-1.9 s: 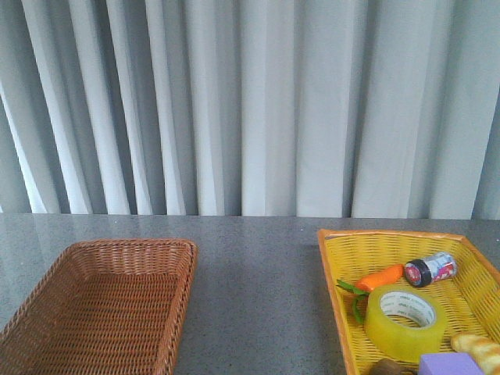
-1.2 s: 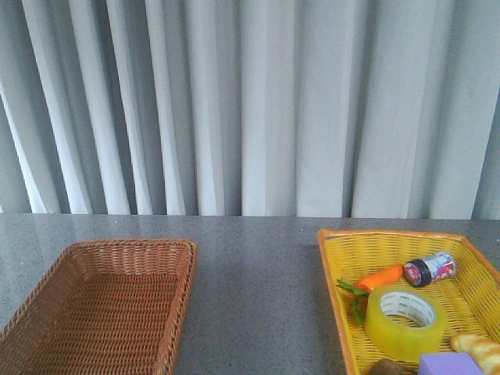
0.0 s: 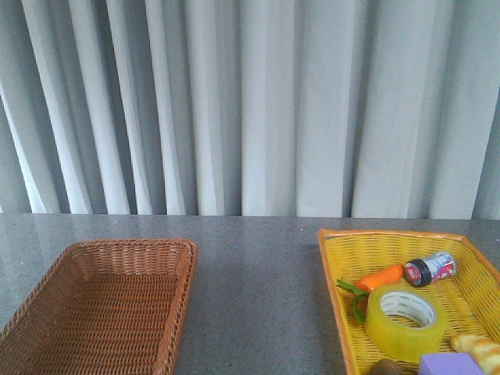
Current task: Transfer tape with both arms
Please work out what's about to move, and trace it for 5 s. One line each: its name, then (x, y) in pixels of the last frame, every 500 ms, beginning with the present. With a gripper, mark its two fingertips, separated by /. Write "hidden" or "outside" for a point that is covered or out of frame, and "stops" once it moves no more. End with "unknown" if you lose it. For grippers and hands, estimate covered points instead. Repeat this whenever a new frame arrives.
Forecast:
yellow tape roll: (405, 323) (405, 323) (405, 323) (405, 323) (405, 323) (405, 323) (406, 323) (407, 315) (386, 270) (257, 307) (261, 325)
robot's left gripper: outside outside outside outside outside/(29, 373) (17, 347)/outside stops
robot's right gripper: outside outside outside outside outside (438, 306)/(478, 308) (416, 316)/(447, 316) (426, 318)/(439, 318) (407, 249)/(419, 248) (267, 292)/(277, 285) (263, 322)/(275, 311)

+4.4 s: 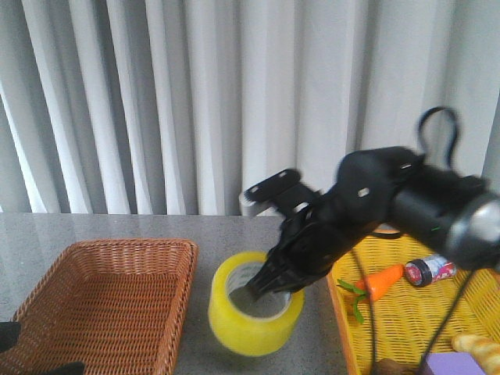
yellow tape roll: (256, 304) (260, 322) (265, 340) (266, 348) (266, 348) (266, 348) (266, 348) (266, 348) (265, 345) (240, 313) (170, 259)
robot's left gripper: (18, 347)/outside (18, 347)/outside (18, 347)/outside (18, 347)/outside (28, 314)/(74, 343) (178, 282)/(209, 316) (233, 296)/(259, 323) (242, 319)/(264, 340) (247, 330)/(256, 339) (239, 285)/(248, 294) (131, 227)/(143, 233)
robot's right gripper: (274, 281)/(284, 274) (266, 324)/(276, 315) (270, 286)/(294, 270) (369, 324)/(398, 310) outside outside stops

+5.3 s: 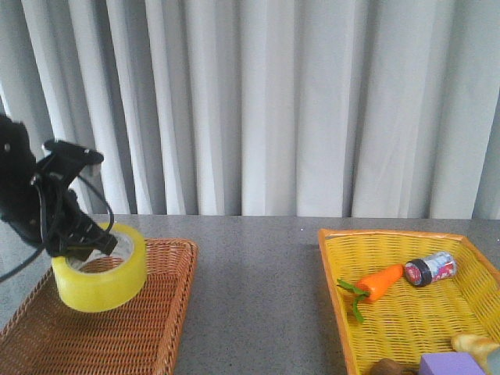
yellow tape roll: (100, 268) (115, 312) (118, 323) stops
robot's left gripper: (75, 251)/(87, 255) (94, 298)/(105, 302) (87, 299)/(109, 307) (40, 241)/(78, 251) outside outside outside outside outside outside outside

